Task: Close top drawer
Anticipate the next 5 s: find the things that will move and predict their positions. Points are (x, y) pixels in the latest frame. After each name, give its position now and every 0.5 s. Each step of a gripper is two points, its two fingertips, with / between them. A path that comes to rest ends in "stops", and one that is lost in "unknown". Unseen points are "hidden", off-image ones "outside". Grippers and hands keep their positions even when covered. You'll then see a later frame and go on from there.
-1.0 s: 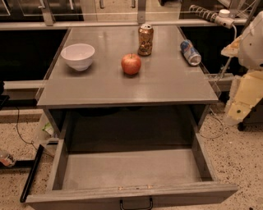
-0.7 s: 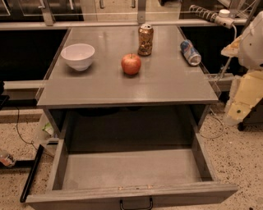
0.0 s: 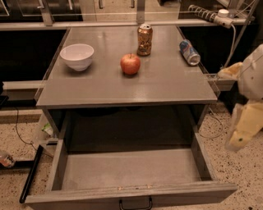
gray drawer with black handle: (132, 158) (132, 158) (132, 158) (132, 158) (132, 158) (132, 158) (132, 158) (132, 158) (132, 158) (132, 152) (131, 139)
robot gripper with yellow fingers: (218, 75)/(229, 148) (216, 117)/(223, 160) (215, 159)/(217, 171) (214, 162)/(216, 169) (206, 176)/(208, 181) (197, 197)/(199, 202) (190, 205)/(192, 208) (190, 205)/(192, 208) (190, 205)/(192, 208) (188, 187)/(195, 208) (181, 171)/(186, 194)

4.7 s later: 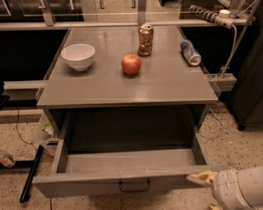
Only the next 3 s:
gray drawer with black handle: (131, 146) (130, 136) (130, 129) (131, 126) (130, 123) stops
robot gripper with yellow fingers: (187, 178)/(194, 208) (179, 167)/(181, 185) (175, 158)/(176, 167) (174, 152)/(175, 157) (174, 152)/(175, 156) (175, 145)/(177, 168) (175, 139)/(180, 180)

